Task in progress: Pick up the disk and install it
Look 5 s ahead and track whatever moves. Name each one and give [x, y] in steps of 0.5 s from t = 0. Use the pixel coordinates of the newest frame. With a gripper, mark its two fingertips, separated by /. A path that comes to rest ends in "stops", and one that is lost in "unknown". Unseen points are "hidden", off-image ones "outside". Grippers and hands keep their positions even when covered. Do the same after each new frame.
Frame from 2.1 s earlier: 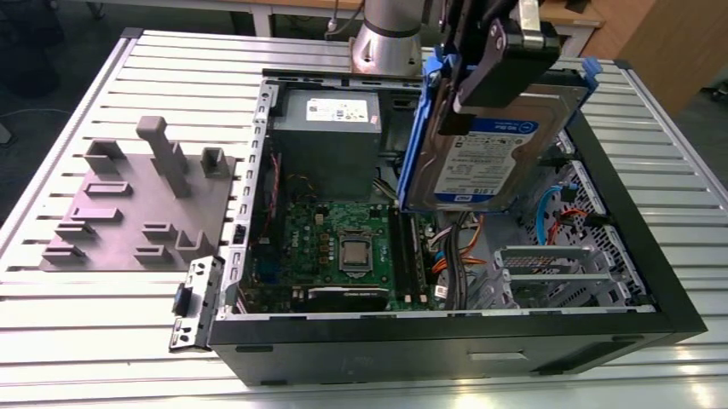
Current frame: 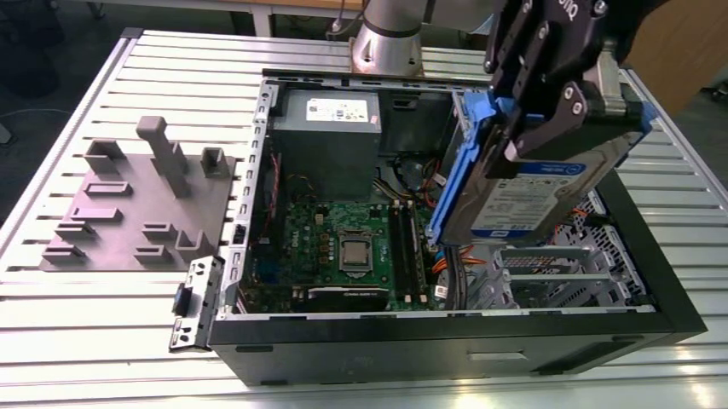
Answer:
hard disk in blue caddy: [527, 175] [539, 179] [552, 183] [564, 186] [573, 189] [584, 190] [594, 192] [602, 194] [605, 198] [606, 201] [606, 205]
gripper: [484, 143]/[493, 170] [502, 147]/[511, 174] [515, 151]/[525, 178] [524, 155]/[535, 182] [534, 157]/[545, 184] [548, 161]/[560, 187] [558, 164]/[570, 190] [569, 166]/[581, 193] [574, 169]/[587, 195] [574, 175]/[587, 201] [573, 179]/[586, 206]

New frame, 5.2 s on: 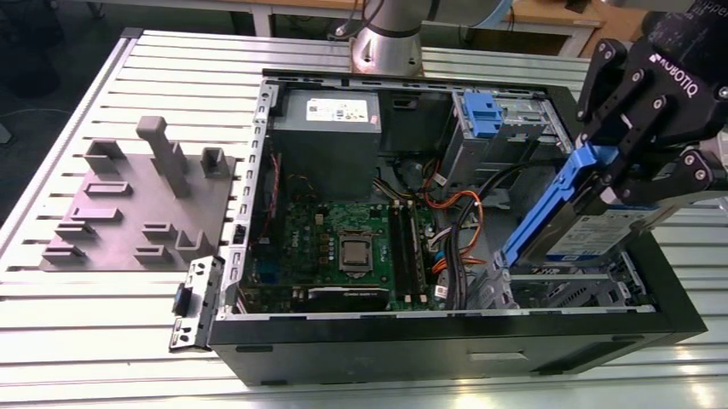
hard disk in blue caddy: [606, 207] [606, 210] [606, 213] [606, 214] [605, 216] [605, 216] [603, 217] [600, 221] [596, 225] [589, 232] [569, 249]
gripper: [572, 181]/[585, 208] [571, 185]/[584, 212] [570, 189]/[582, 216] [568, 192]/[581, 219] [568, 193]/[580, 219] [568, 193]/[580, 219] [567, 194]/[579, 221] [562, 200]/[574, 227] [557, 207]/[568, 233] [553, 212]/[563, 238] [551, 209]/[564, 241]

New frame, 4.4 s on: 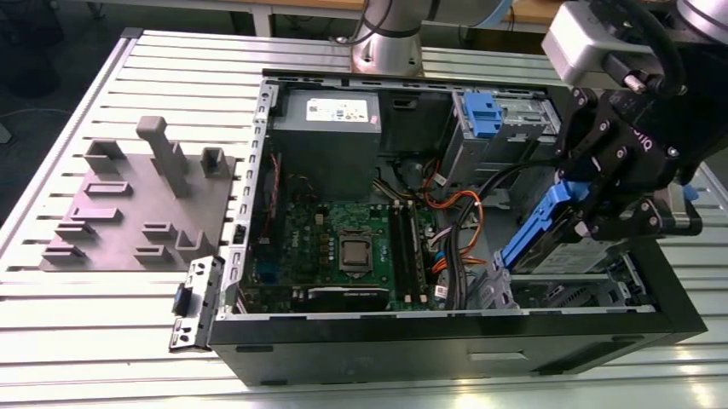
hard disk in blue caddy: [593, 228] [573, 246] [553, 263] [537, 277] stops
gripper: [553, 211]/[564, 237] [553, 211]/[563, 238] [548, 213]/[561, 245] [543, 223]/[553, 248] [543, 240]/[544, 242] [539, 245]/[539, 246] [538, 246]/[539, 246] [539, 246]/[539, 247] [539, 246]/[540, 247] [542, 246]/[542, 247] [551, 247]/[551, 247]

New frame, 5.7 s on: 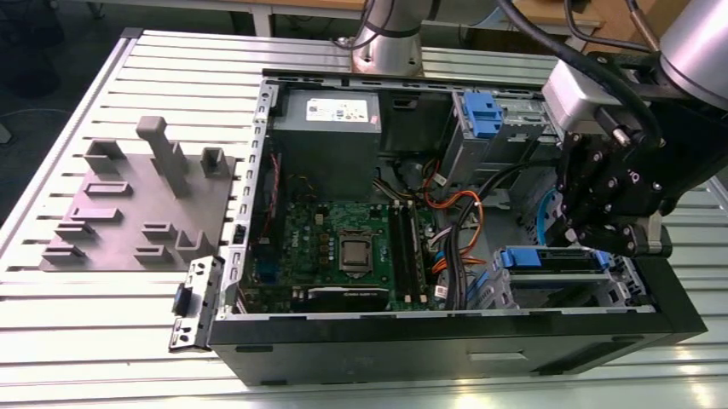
gripper: [555, 242]/[555, 242] [555, 242]/[556, 242] [556, 241]/[556, 242] [556, 241]/[556, 242] [558, 239]/[558, 239] [558, 238]/[559, 238] [559, 238]/[559, 238] [565, 229]/[566, 229] stops

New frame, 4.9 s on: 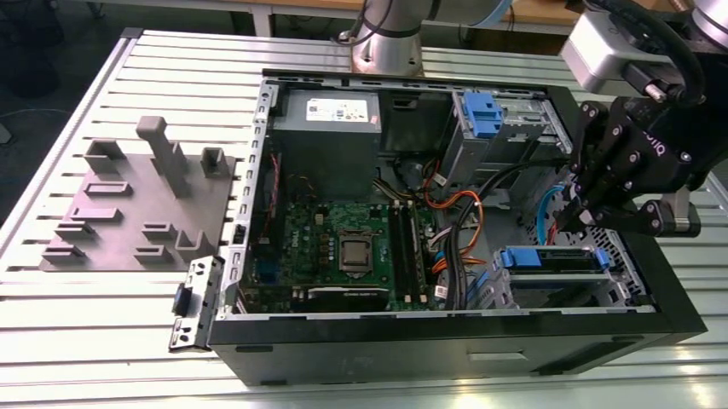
gripper: [568, 225]/[568, 226] [571, 222]/[571, 223] [571, 222]/[571, 222] [571, 221]/[571, 222] [571, 220]/[571, 221] [569, 217]/[569, 218] [574, 217]/[574, 218] [577, 216]/[577, 217] [575, 211]/[575, 211] stops

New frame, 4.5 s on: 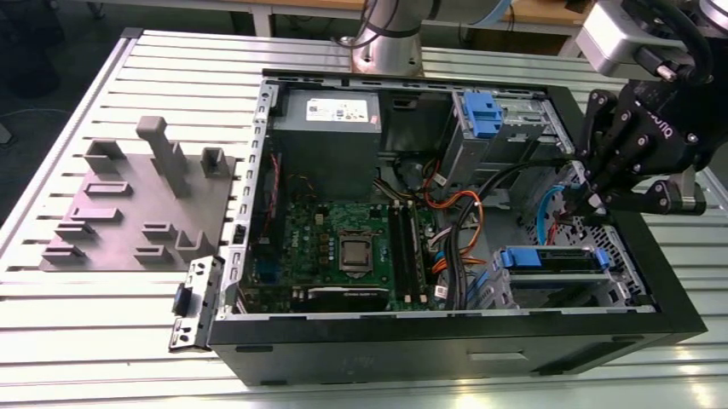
gripper: [577, 210]/[577, 211] [579, 210]/[579, 211] [580, 210]/[581, 211] [580, 210]/[581, 211] [582, 210]/[582, 211] [587, 210]/[587, 211] stops

